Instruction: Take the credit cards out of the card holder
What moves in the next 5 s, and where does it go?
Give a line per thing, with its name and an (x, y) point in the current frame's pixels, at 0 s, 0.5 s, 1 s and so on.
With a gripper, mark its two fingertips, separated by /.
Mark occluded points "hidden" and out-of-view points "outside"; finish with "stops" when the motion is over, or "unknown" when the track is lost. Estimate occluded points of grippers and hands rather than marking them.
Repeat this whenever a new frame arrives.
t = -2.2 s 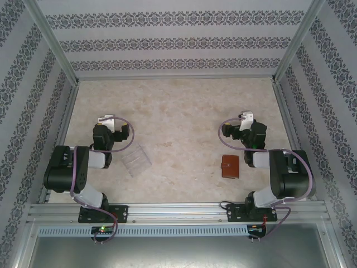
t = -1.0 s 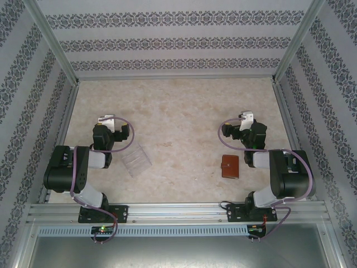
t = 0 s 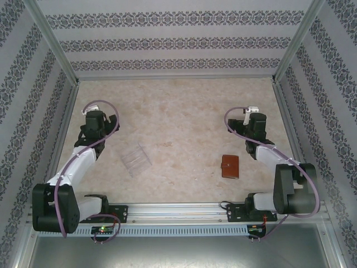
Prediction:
clear acrylic card stand: (136, 160) (136, 160) (136, 160) (136, 160) (136, 160) (137, 160) (137, 160) (139, 157) (147, 143) (161, 127) (174, 116)
robot's left gripper: (92, 125)/(112, 119) (104, 146)/(116, 138) (112, 152)/(118, 149) (116, 158)/(120, 156) (118, 159)/(121, 157) (119, 155)/(122, 153) (121, 157)/(122, 156) (122, 156)/(123, 156) (131, 139)/(131, 139) (149, 117)/(149, 117) (165, 109)/(165, 109)
robot's right gripper: (233, 120)/(252, 121) (232, 121)/(251, 123) (232, 123)/(250, 125) (232, 123)/(250, 125) (232, 123)/(250, 125) (232, 123)/(250, 126) (232, 124)/(250, 126) (232, 123)/(251, 126) (233, 120)/(251, 123) (234, 126)/(252, 131) (235, 129)/(252, 134)

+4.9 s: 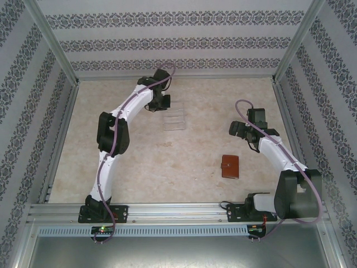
brown leather card holder: (230, 166) (230, 166) (230, 166) (230, 166) (230, 166) (224, 165) (209, 162) (194, 160) (184, 158) (180, 157) (181, 157)
robot's left gripper: (163, 109)/(163, 109) (166, 112)/(166, 112) (165, 113)/(167, 113) (164, 111)/(167, 111) (157, 117)/(161, 117) (153, 132)/(157, 131) (154, 131)/(158, 131) (145, 142)/(149, 141) (138, 144)/(142, 144) (140, 145)/(144, 144) (149, 144)/(153, 143)
robot's right gripper: (235, 128)/(252, 133) (234, 130)/(251, 135) (233, 132)/(250, 137) (225, 137)/(243, 142) (219, 155)/(238, 158) (218, 164)/(237, 167) (216, 165)/(233, 168) (193, 158)/(209, 158) (173, 156)/(189, 156) (172, 156)/(189, 157) (176, 151)/(192, 154)

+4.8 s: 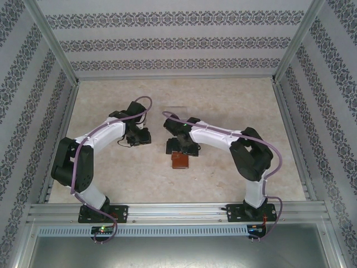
robot's left gripper: (144, 143)/(148, 143) (159, 146)/(162, 145) (172, 151)/(176, 151) (175, 157)/(180, 157) (176, 157)/(182, 157) (173, 158)/(181, 158) (176, 157)/(178, 158) (174, 154)/(175, 155) (163, 159)/(164, 159) stops
robot's right gripper: (172, 152)/(190, 154) (184, 156)/(195, 159) (186, 153)/(194, 156) (188, 153)/(193, 155) (186, 151)/(190, 154) (185, 152)/(187, 153) (185, 152)/(186, 153) (185, 153)/(186, 153) (185, 152)/(190, 155) (179, 151)/(196, 153) (174, 157)/(194, 157)

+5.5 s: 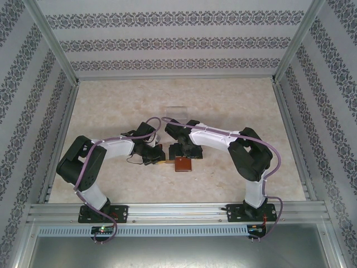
brown leather card holder: (183, 160) (183, 160) (183, 160) (181, 160) (180, 160) (180, 160) (178, 159) (174, 158) (170, 158) (170, 157) (173, 157)
robot's left gripper: (165, 161)/(165, 161) (165, 161)/(165, 161) (165, 161)/(165, 161) (163, 161)/(163, 160) (162, 160)/(163, 160) (162, 160)/(163, 160) (162, 161)/(162, 160) (155, 159)/(157, 158) (152, 150)/(156, 148) (160, 159)/(166, 157) (159, 161)/(164, 159)
robot's right gripper: (176, 159)/(194, 158) (175, 160)/(194, 159) (176, 158)/(195, 158) (183, 155)/(197, 154) (173, 157)/(191, 156) (174, 158)/(191, 157) (180, 154)/(188, 154) (183, 152)/(183, 152) (173, 150)/(173, 150) (173, 150)/(173, 150) (179, 149)/(181, 150)

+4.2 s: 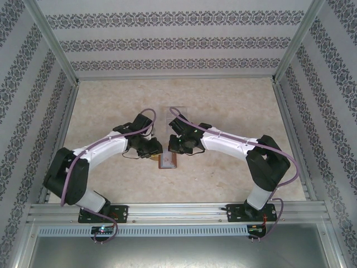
brown leather card holder: (168, 157) (171, 157) (174, 157) stops
robot's right gripper: (172, 150)/(172, 150) (173, 150)/(173, 150) (183, 151)/(192, 153) (186, 158)/(204, 156) (186, 155)/(202, 152) (183, 148)/(190, 148) (176, 152)/(179, 154) (175, 154)/(179, 156) (174, 155)/(177, 156) (175, 155)/(176, 156) (178, 155)/(179, 155)

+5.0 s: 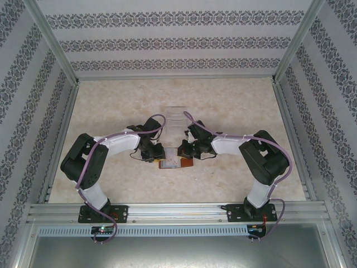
robot's left gripper: (159, 160)/(163, 160) (159, 161)/(163, 160) (159, 161)/(163, 160) (159, 161)/(163, 160) (160, 160)/(163, 159) (166, 157)/(170, 156) (162, 150)/(167, 149) (173, 157)/(177, 156) (174, 156)/(179, 155) stops
robot's right gripper: (178, 155)/(179, 155) (176, 155)/(179, 156) (177, 155)/(177, 155) (187, 154)/(188, 154) stops

